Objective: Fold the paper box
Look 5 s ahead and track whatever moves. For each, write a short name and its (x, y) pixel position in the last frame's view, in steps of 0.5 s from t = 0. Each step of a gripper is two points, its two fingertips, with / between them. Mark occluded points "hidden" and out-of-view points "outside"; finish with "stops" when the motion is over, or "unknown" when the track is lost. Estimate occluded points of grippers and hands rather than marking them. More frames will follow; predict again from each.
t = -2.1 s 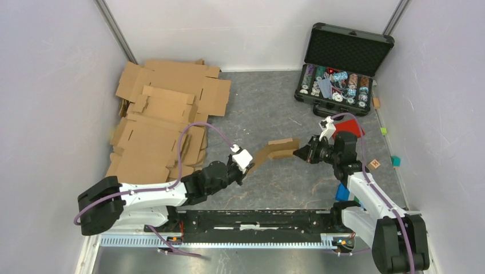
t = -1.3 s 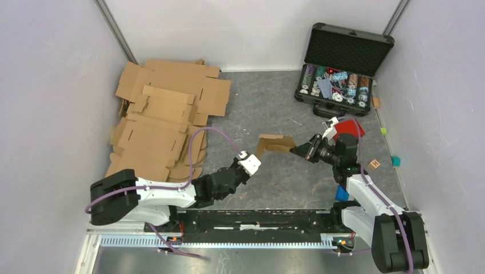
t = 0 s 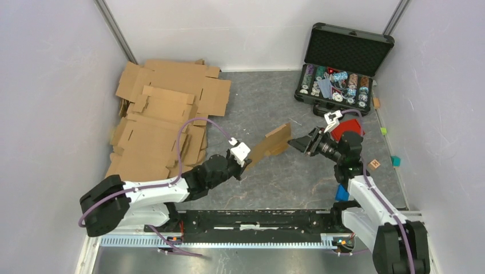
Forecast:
brown cardboard box: (271, 145) (271, 151) (271, 156) (271, 154) (271, 154) (273, 155) (272, 155) (269, 154) (270, 155) stops
robot's left gripper: (252, 160)/(252, 160) (251, 164)/(251, 164) (253, 169)/(253, 169) stops
robot's right gripper: (288, 141)/(292, 141) (292, 149)/(305, 145) (288, 156)/(297, 153) (292, 154)/(293, 154) (291, 155)/(293, 154) (290, 154)/(296, 151) (291, 155)/(292, 155) (287, 160)/(287, 160) (285, 163)/(285, 163) (283, 167)/(284, 166) (282, 166)/(288, 163)

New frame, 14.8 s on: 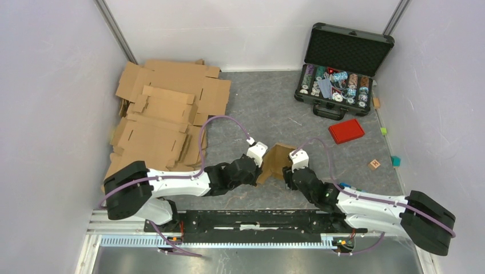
robot's right gripper: (284, 175)/(295, 171) (283, 175)/(293, 170) (282, 172)/(293, 167) (286, 170)/(297, 166) (289, 169)/(299, 166) (293, 169)/(296, 169) (293, 167)/(293, 167) (290, 167)/(290, 167) stops

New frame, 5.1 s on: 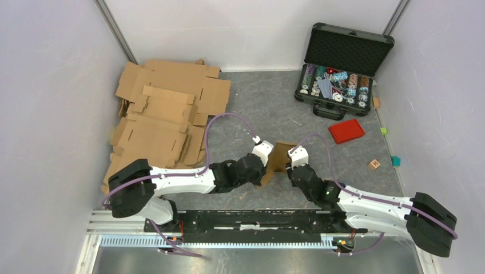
robot's left gripper: (266, 172)/(266, 172) (266, 172)/(266, 172) (266, 172)/(266, 172) (266, 172)/(266, 172) (267, 172)/(267, 172) (267, 172)/(267, 172) (269, 173)/(269, 173) (272, 174)/(272, 174) (282, 176)/(282, 176) (282, 178)/(282, 178) (276, 177)/(276, 177)
robot's right gripper: (288, 170)/(294, 167) (284, 173)/(293, 168) (280, 175)/(293, 168) (280, 174)/(292, 168) (284, 171)/(292, 167) (286, 168)/(292, 166) stops

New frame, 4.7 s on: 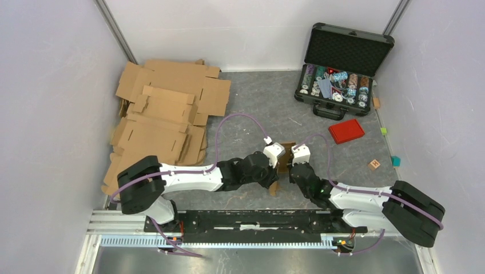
robot's left gripper: (278, 178)/(278, 178) (275, 176)/(275, 176) (273, 175)/(273, 175) (272, 171)/(272, 171) (263, 169)/(263, 169) stops
robot's right gripper: (289, 166)/(290, 166) (285, 169)/(292, 166) (283, 165)/(298, 161) (280, 165)/(299, 159) (279, 167)/(298, 159) (280, 171)/(297, 165) (279, 173)/(291, 169) stops

